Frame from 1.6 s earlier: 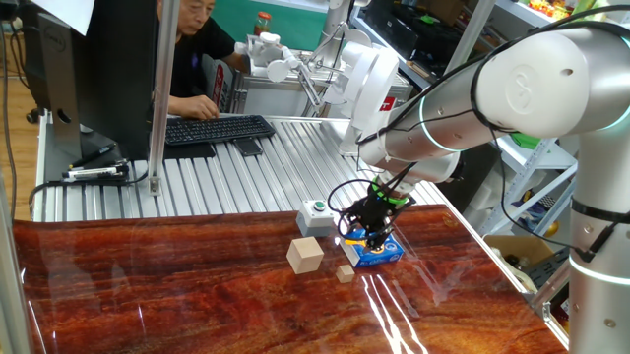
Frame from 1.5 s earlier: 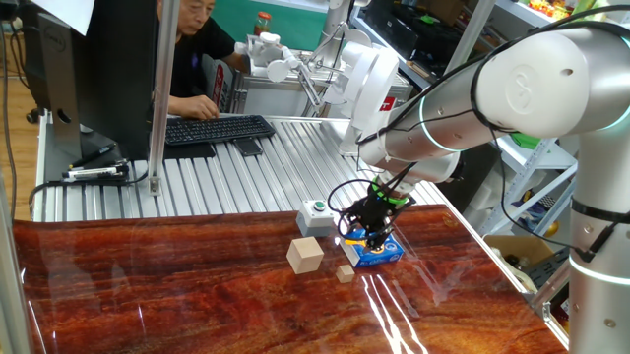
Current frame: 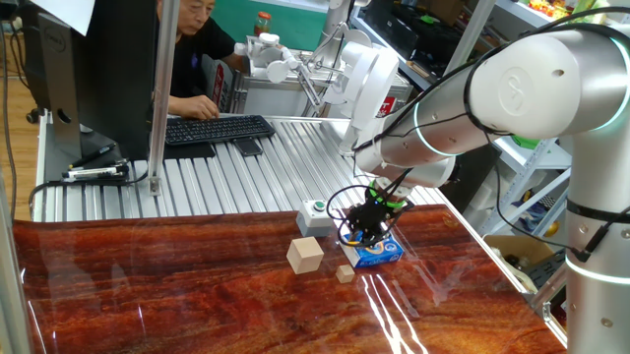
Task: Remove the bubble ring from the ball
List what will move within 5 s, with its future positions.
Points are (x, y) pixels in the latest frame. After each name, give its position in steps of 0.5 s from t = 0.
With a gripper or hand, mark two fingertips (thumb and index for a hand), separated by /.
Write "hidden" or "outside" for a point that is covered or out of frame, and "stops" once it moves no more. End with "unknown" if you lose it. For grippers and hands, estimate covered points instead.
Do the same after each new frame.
orange bubble ring: (366, 245) (366, 241) (367, 238) (369, 235) (371, 232) (372, 228) (370, 224) (367, 223) (367, 234) (366, 245) (364, 253)
human hand on the right: (253, 59)/(260, 65) (254, 57)/(261, 63) (256, 55)/(263, 61) (257, 53)/(265, 60) (259, 52)/(266, 58) (259, 49)/(267, 56) (256, 45)/(265, 52) (254, 43)/(263, 50) (252, 50)/(261, 56) (250, 56)/(258, 62) (249, 59)/(257, 65)
gripper: (353, 244)/(358, 250) (355, 244)/(358, 247) (357, 243)/(359, 246) (358, 241)/(361, 244) (361, 238)/(364, 242) (365, 234)/(369, 237) (364, 232)/(367, 234) (361, 234)/(365, 236) (362, 243)/(366, 244) (366, 255)/(371, 256) (366, 265)/(370, 264)

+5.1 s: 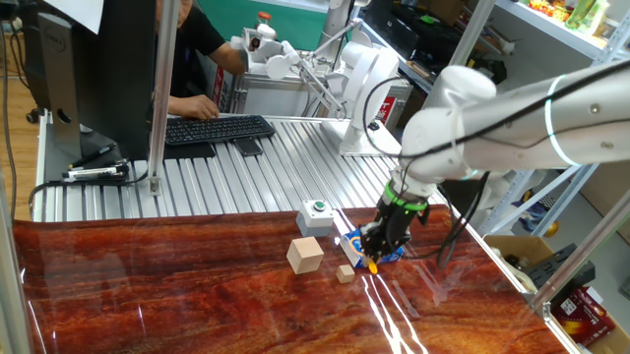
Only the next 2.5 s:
orange bubble ring: (363, 255) (359, 262) (358, 265) (356, 287) (363, 291) (367, 290)
gripper: (365, 267)/(369, 267) (362, 273)/(366, 273) (361, 278)/(365, 277) (358, 280)/(364, 280) (355, 280)/(370, 280) (351, 279)/(373, 279)

